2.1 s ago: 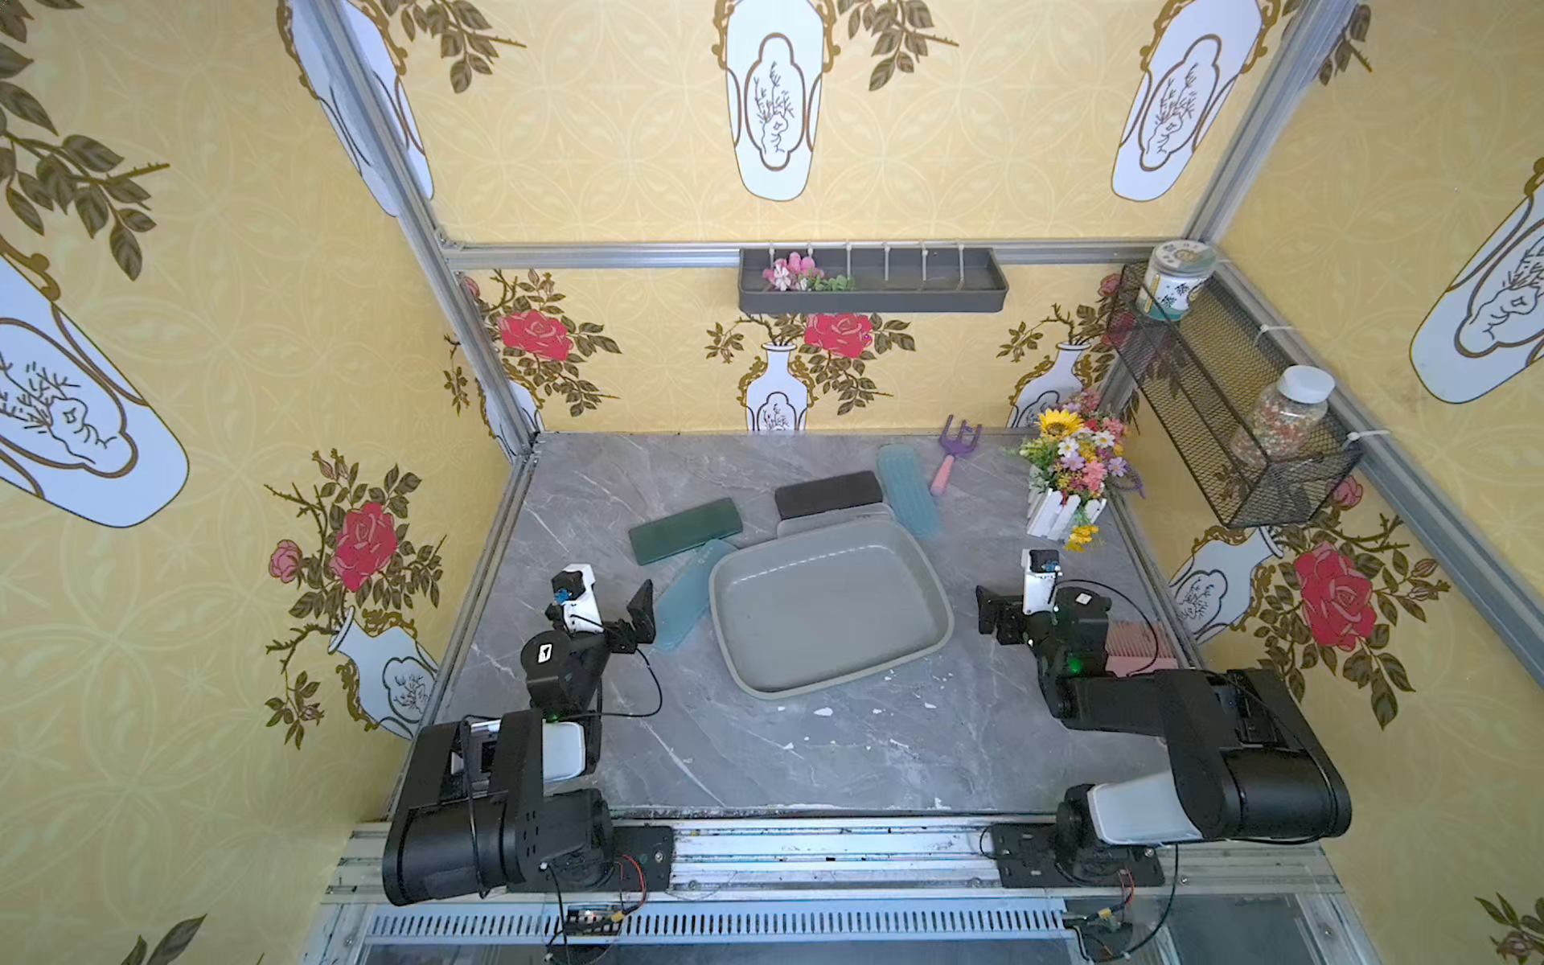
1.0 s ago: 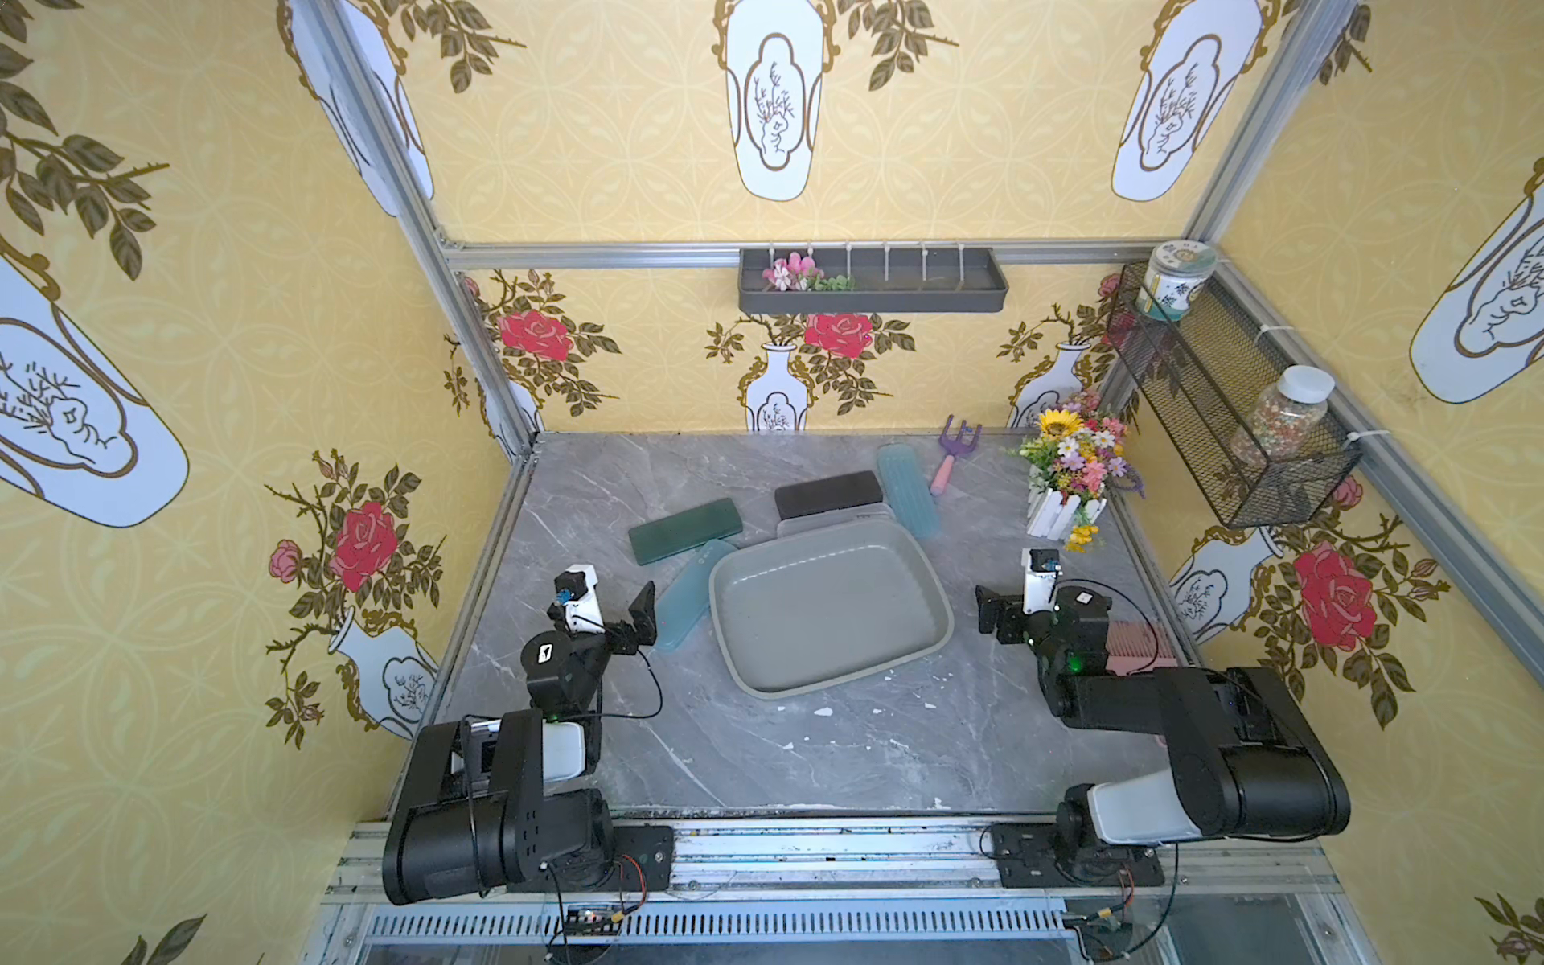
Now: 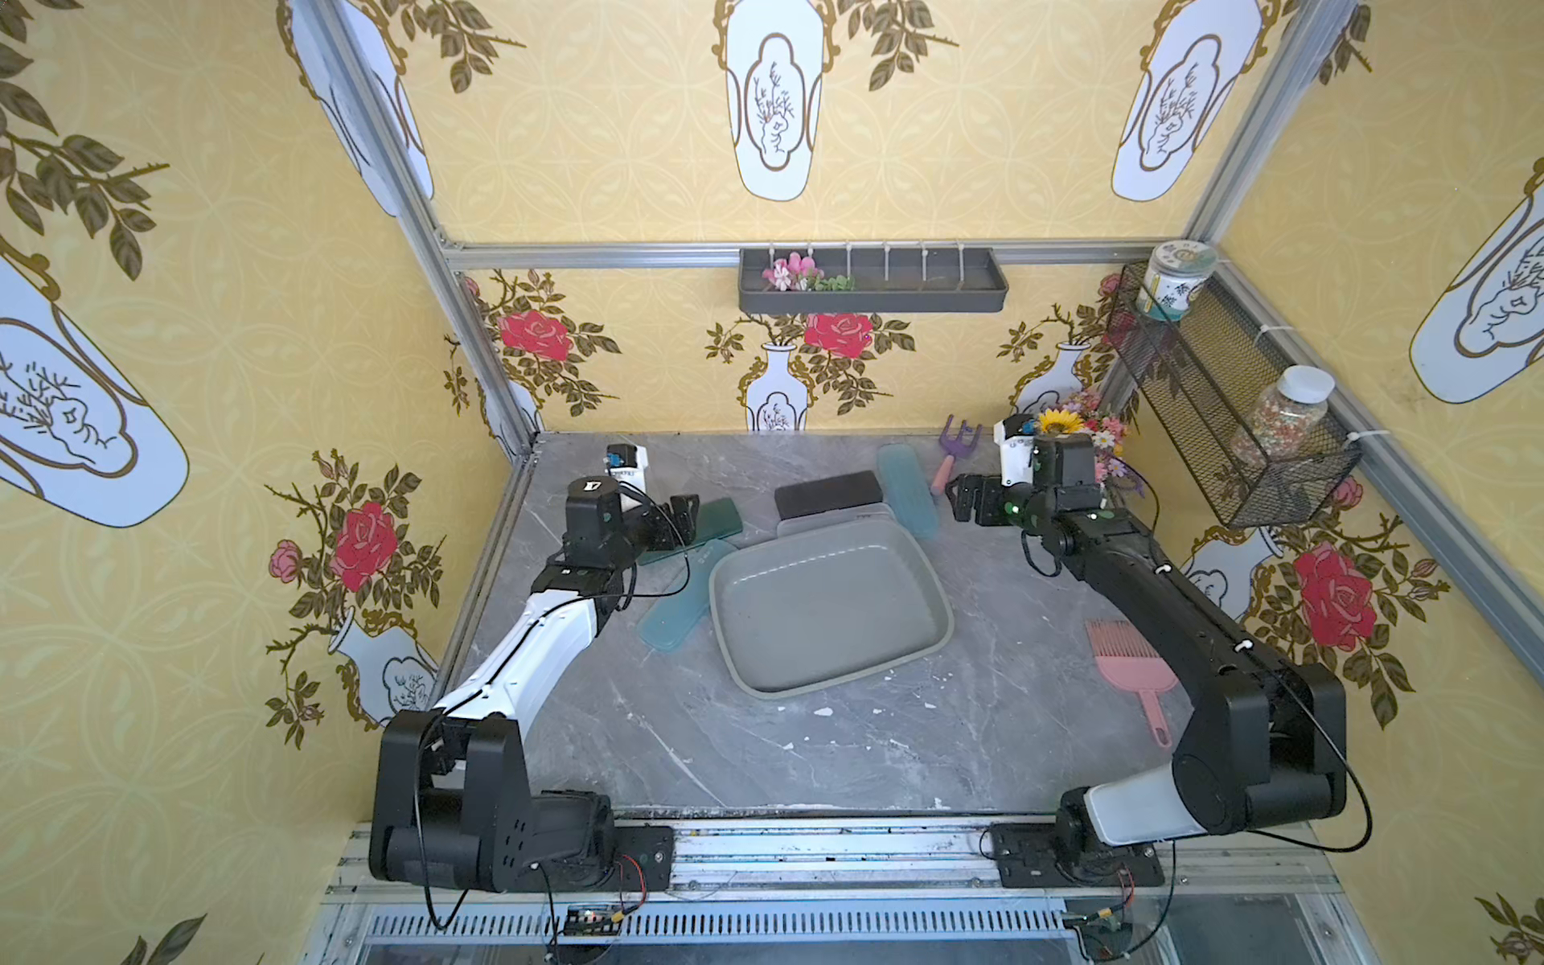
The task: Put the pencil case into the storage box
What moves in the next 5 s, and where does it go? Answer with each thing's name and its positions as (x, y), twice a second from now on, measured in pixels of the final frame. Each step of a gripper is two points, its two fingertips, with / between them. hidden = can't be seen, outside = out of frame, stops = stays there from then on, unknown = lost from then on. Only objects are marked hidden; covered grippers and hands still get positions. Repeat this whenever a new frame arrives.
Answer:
robot's left gripper: (650, 503)/(699, 500) (678, 541)/(718, 538) (664, 574)/(708, 570) (664, 588)/(707, 595) (666, 586)/(708, 601) (670, 583)/(711, 601) (679, 583)/(714, 598) (670, 589)/(710, 601) (662, 602)/(703, 613) (665, 589)/(707, 600) (655, 571)/(700, 581)
robot's right gripper: (945, 489)/(999, 489) (925, 529)/(976, 528) (920, 537)/(970, 537) (915, 545)/(965, 543) (881, 557)/(929, 548) (856, 573)/(902, 560) (855, 574)/(901, 560) (857, 576)/(904, 561) (854, 576)/(900, 562) (846, 577)/(892, 564) (824, 562)/(868, 553)

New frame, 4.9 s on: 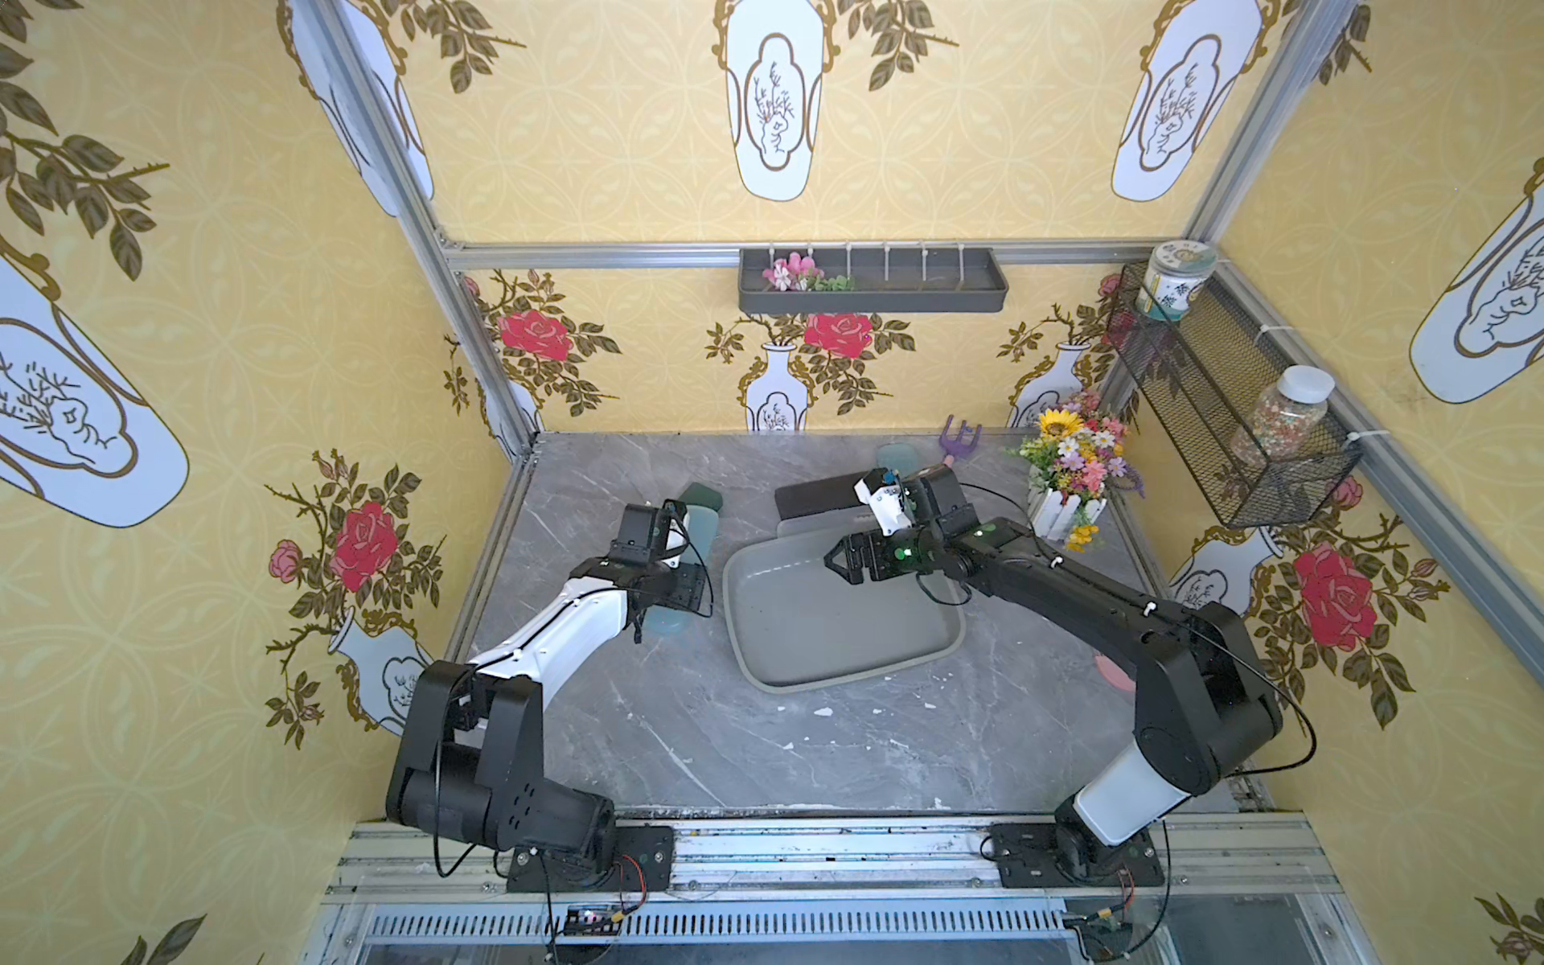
light blue pencil case: (683, 569) (712, 563) (757, 570) (780, 574) (787, 570) (791, 573) (795, 577) (801, 579) (808, 569) (796, 603) (785, 615)
robot's left gripper: (655, 574)/(699, 583) (687, 567)/(731, 581) (736, 572)/(778, 592) (759, 573)/(799, 594) (767, 572)/(808, 592) (767, 572)/(809, 591) (767, 572)/(819, 599) (757, 560)/(812, 588) (722, 555)/(781, 579) (693, 554)/(755, 570) (682, 559)/(743, 569)
robot's right gripper: (826, 561)/(870, 552) (819, 551)/(863, 547) (807, 539)/(847, 543) (797, 533)/(830, 538) (802, 529)/(814, 532) (802, 527)/(812, 531) (804, 531)/(814, 535) (810, 532)/(819, 536) (814, 523)/(821, 527) (791, 555)/(798, 557) (772, 581)/(779, 583)

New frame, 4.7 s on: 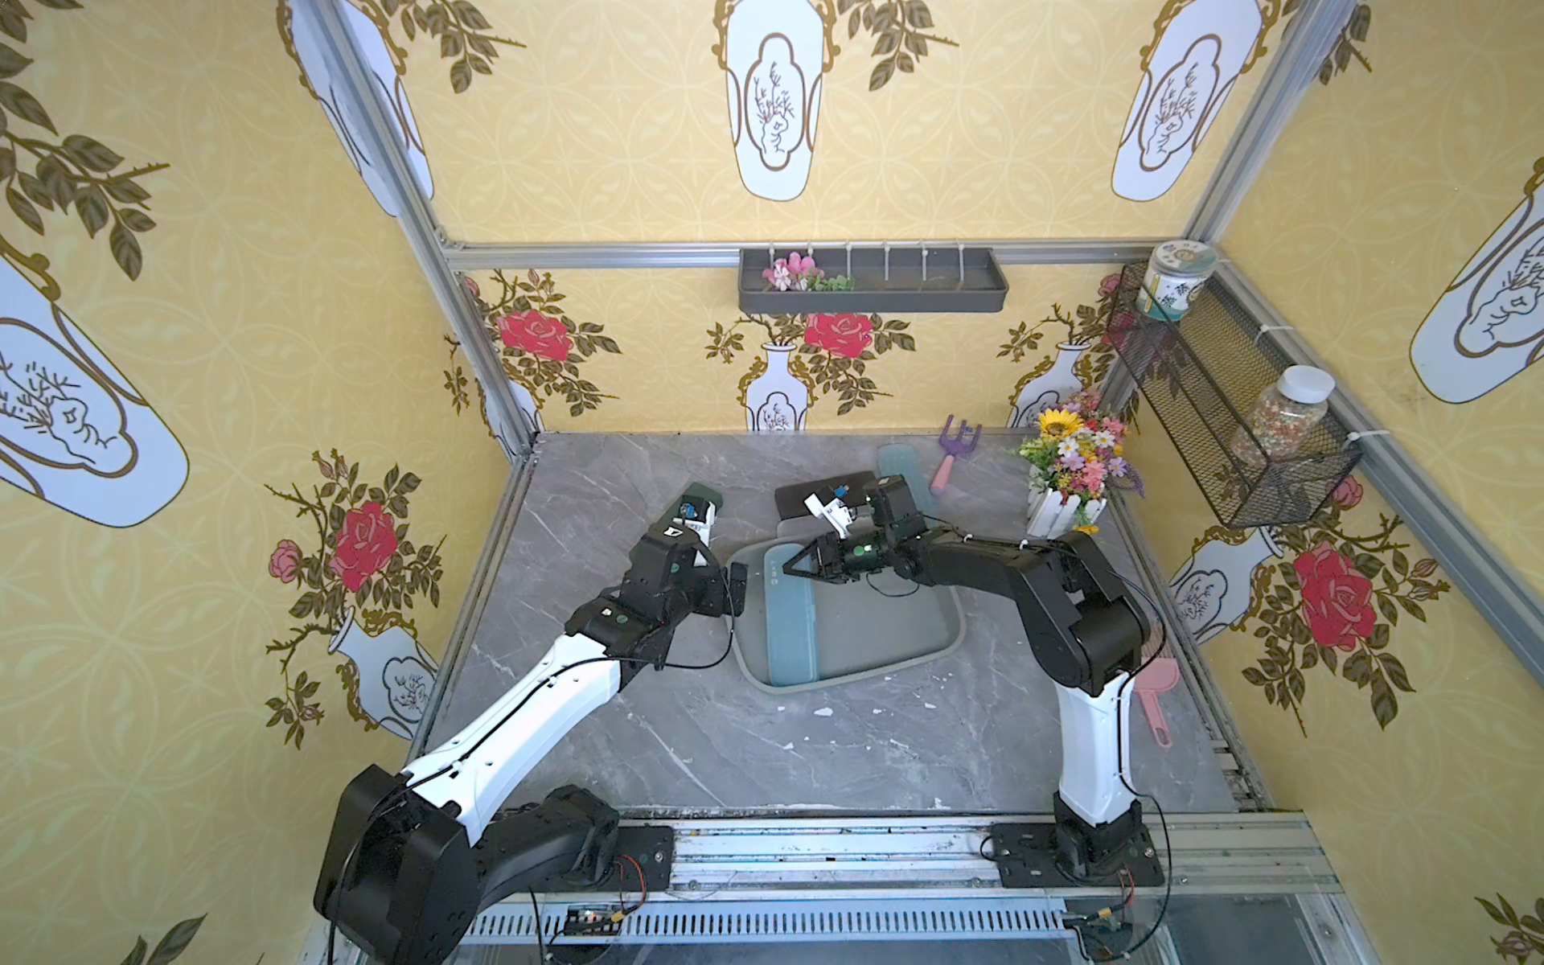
robot's left gripper: (684, 558)/(746, 569) (671, 557)/(732, 562) (653, 540)/(713, 535) (639, 514)/(696, 510) (658, 486)/(691, 497) (660, 499)/(706, 518) (656, 514)/(701, 532) (664, 521)/(706, 539) (657, 532)/(702, 548) (658, 541)/(707, 552) (660, 547)/(698, 552)
robot's right gripper: (784, 569)/(790, 571) (764, 586)/(778, 588) (768, 589)/(789, 590) (788, 580)/(813, 578) (799, 593)/(826, 589) stops

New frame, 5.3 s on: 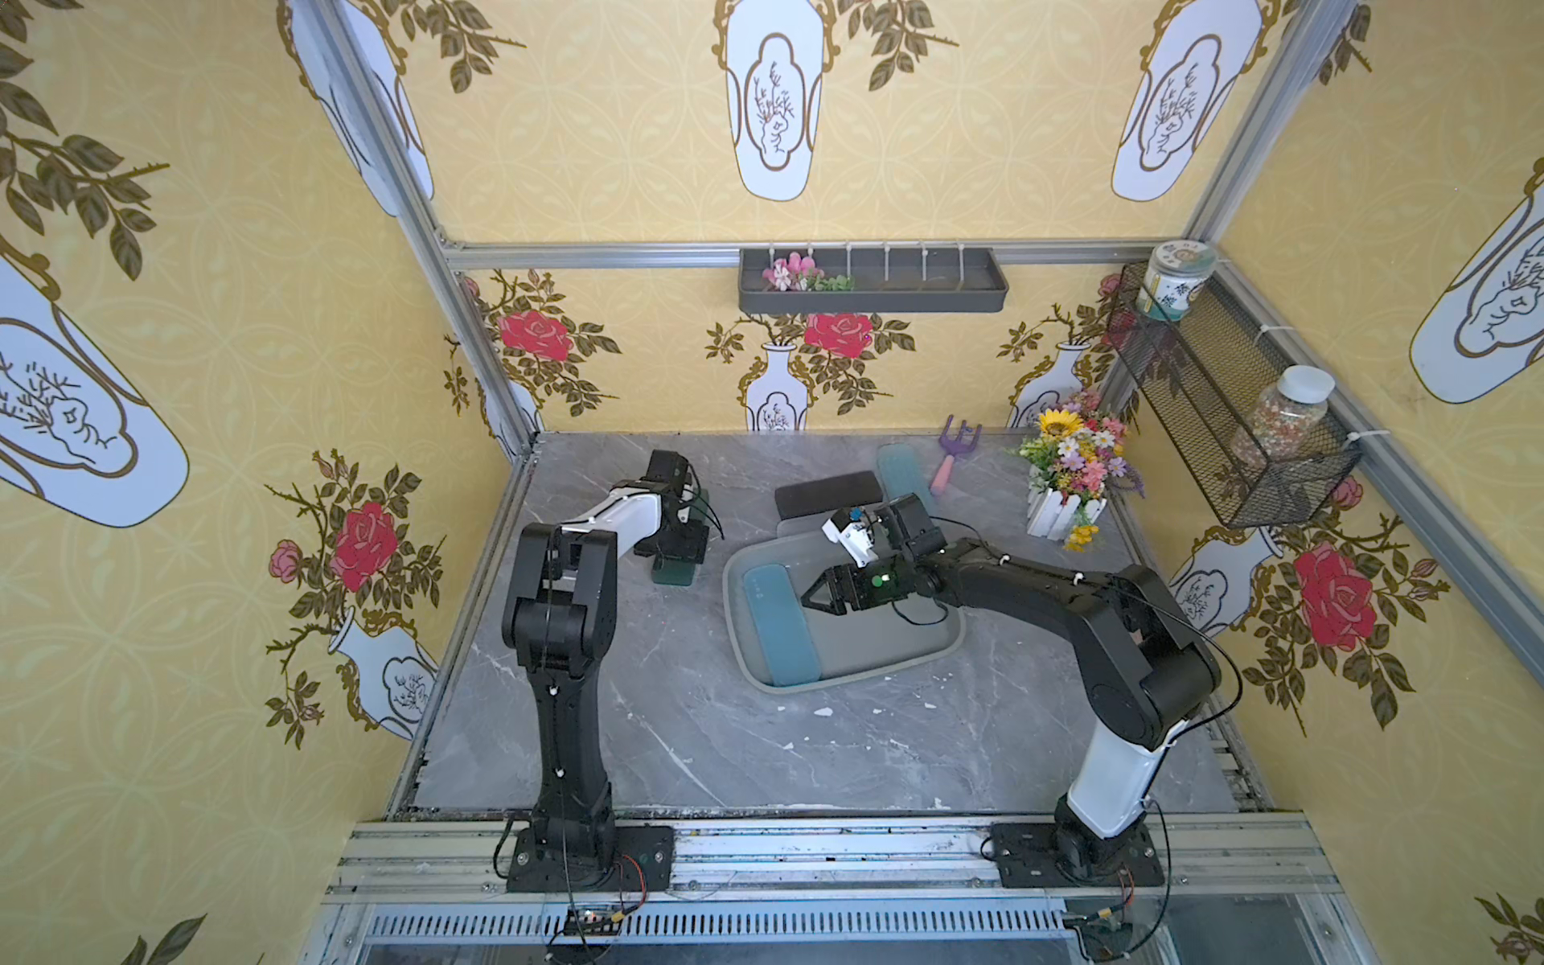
dark green pencil case: (680, 536) (682, 534) (685, 529) (690, 519) (734, 529) (770, 545) (788, 558) stops
robot's left gripper: (659, 549)/(698, 554) (660, 554)/(699, 558) (662, 542)/(701, 546) (670, 533)/(710, 538) (713, 538)/(754, 547) (749, 566)/(789, 580) (764, 573)/(804, 589) (769, 576)/(809, 592) stops
robot's right gripper: (803, 601)/(831, 596) (804, 603)/(832, 597) (802, 600)/(832, 595) (814, 582)/(846, 582) (821, 555)/(850, 561) (816, 535)/(844, 542) stops

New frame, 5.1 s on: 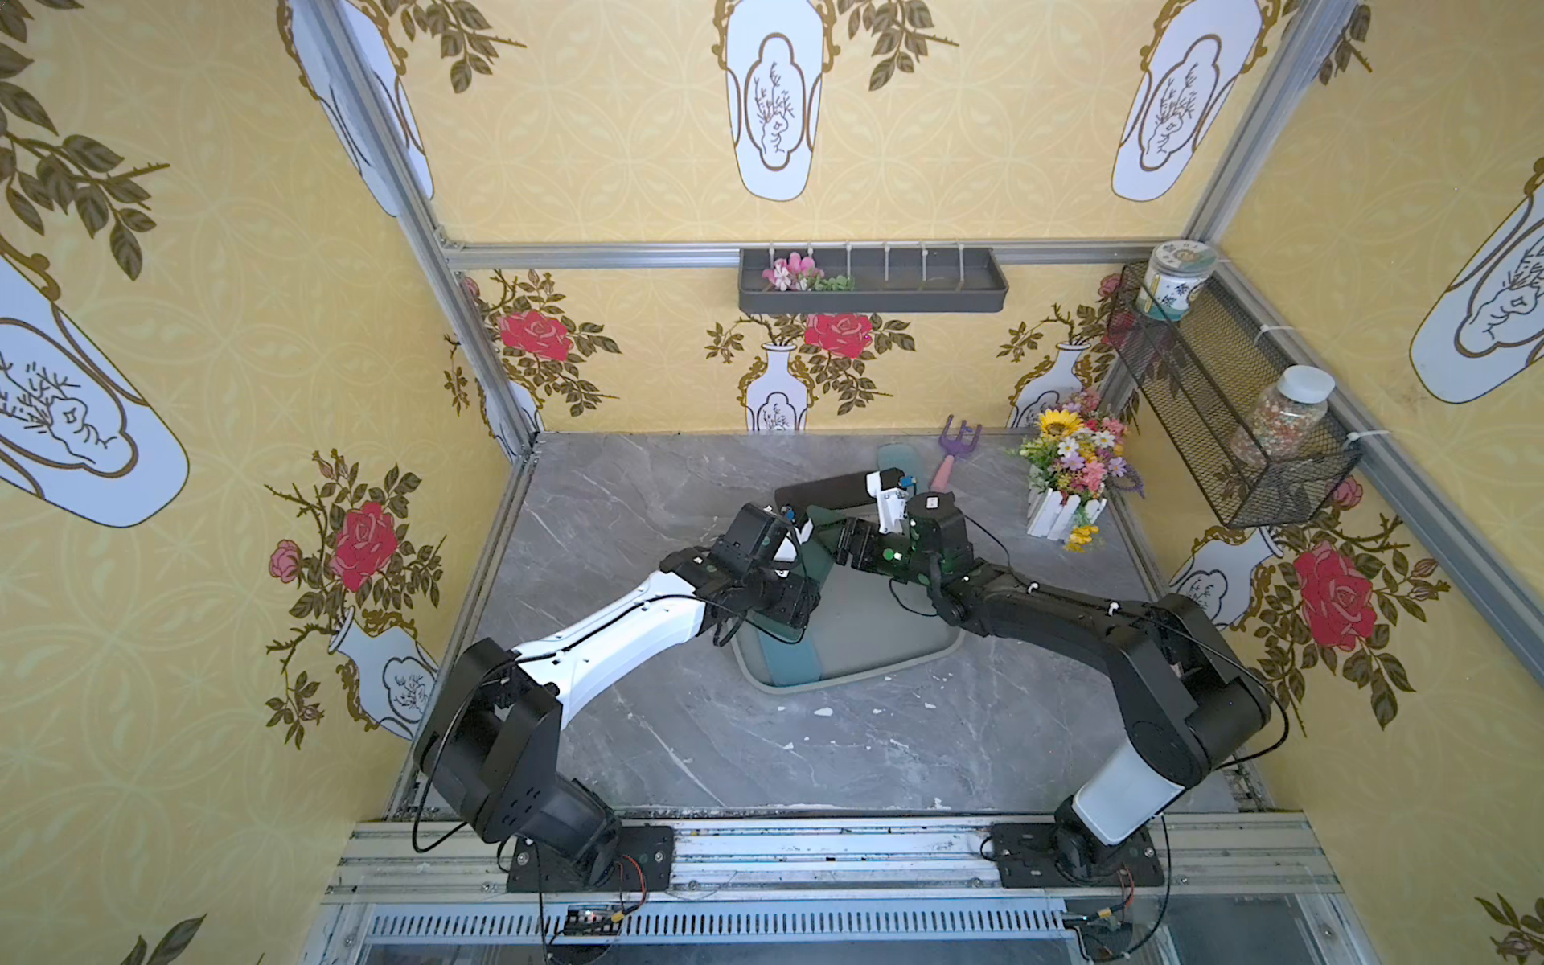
dark green pencil case: (796, 565) (796, 565) (800, 568) (811, 583) (839, 571) (832, 599) (825, 625) stops
robot's left gripper: (777, 583)/(817, 600) (778, 583)/(819, 600) (778, 583)/(819, 599) (776, 577)/(831, 602) (745, 563)/(803, 586) (739, 574)/(796, 596) (734, 575)/(791, 594) (726, 576)/(785, 587) (704, 622)/(763, 620) (716, 627)/(763, 625) (707, 610)/(742, 606)
robot's right gripper: (812, 531)/(837, 538) (812, 532)/(828, 536) (811, 528)/(823, 532) (821, 535)/(833, 539) (851, 515)/(862, 519) (830, 556)/(840, 560) (798, 579)/(828, 581) (850, 533)/(895, 530) (903, 577)/(949, 573) (913, 585)/(958, 582) (888, 595)/(926, 592)

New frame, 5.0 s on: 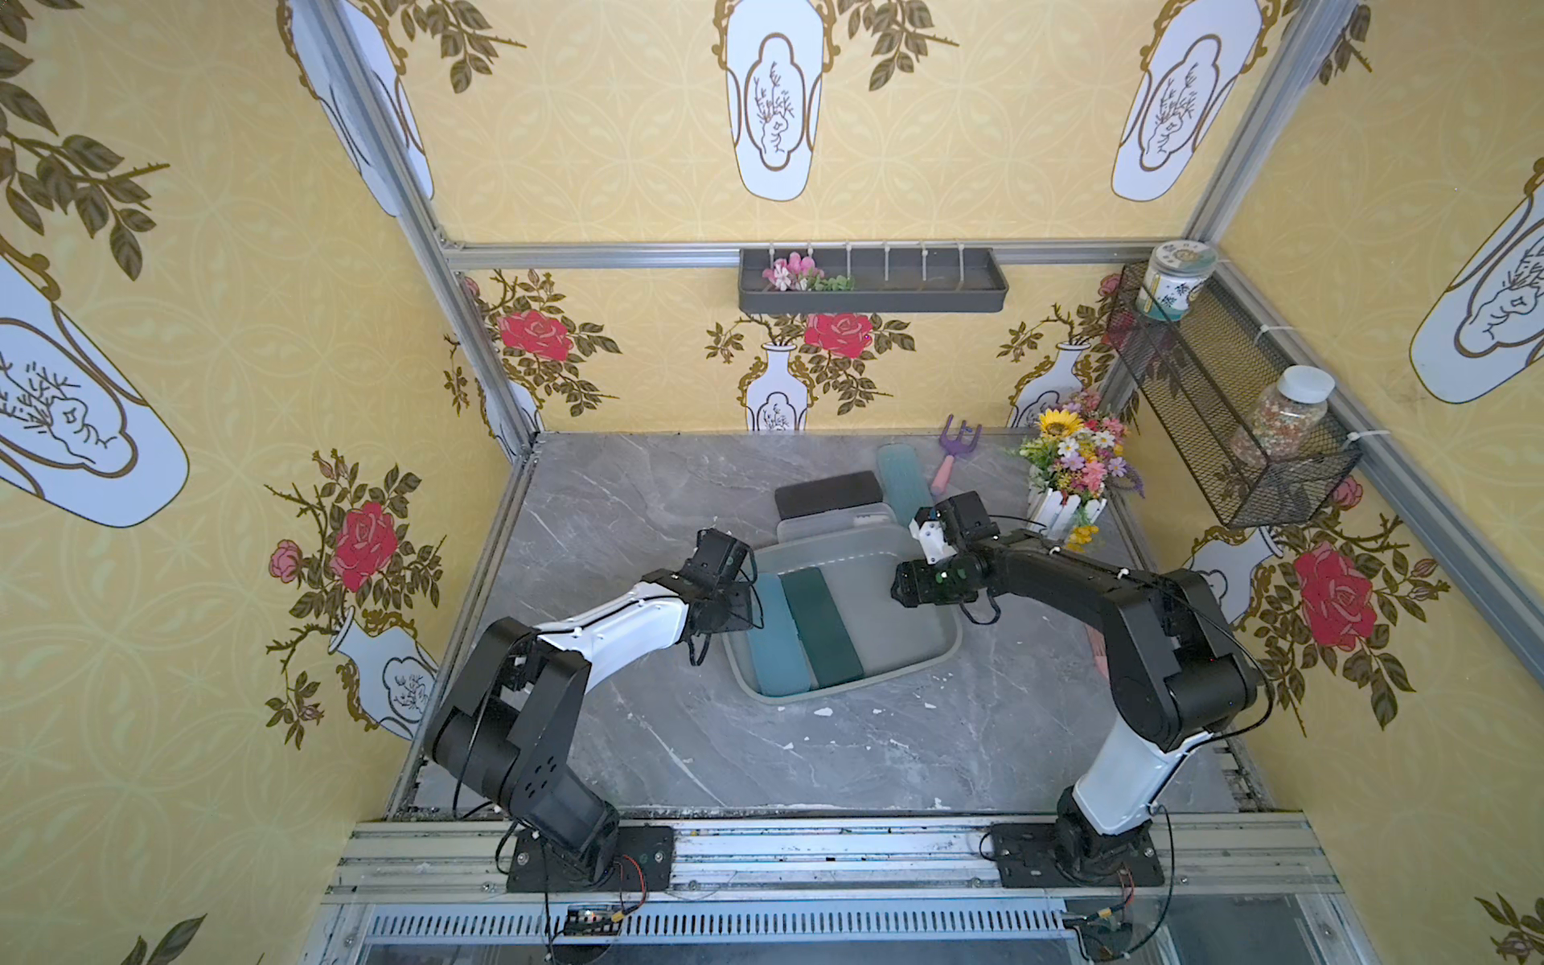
light blue pencil case: (772, 634) (724, 610) (689, 591) stops
dark green pencil case: (820, 627) (774, 604) (737, 589) stops
gray storage box: (839, 613) (791, 591) (752, 575) stops
robot's left gripper: (707, 613)/(743, 609) (677, 575)/(707, 570) (643, 554)/(673, 548) (616, 524)/(675, 510) (615, 482)/(676, 468) (633, 490)/(688, 472) (671, 518)/(726, 504) (675, 525)/(732, 513) (677, 529)/(733, 516) (677, 539)/(733, 527) (677, 544)/(733, 533)
robot's right gripper: (891, 594)/(930, 592) (844, 589)/(881, 585) (803, 575)/(845, 570) (853, 543)/(901, 544) (884, 518)/(934, 522) (888, 515)/(940, 516) (891, 503)/(942, 501) (894, 483)/(942, 480) (885, 490)/(931, 485) (888, 500)/(931, 494) (898, 507)/(936, 502)

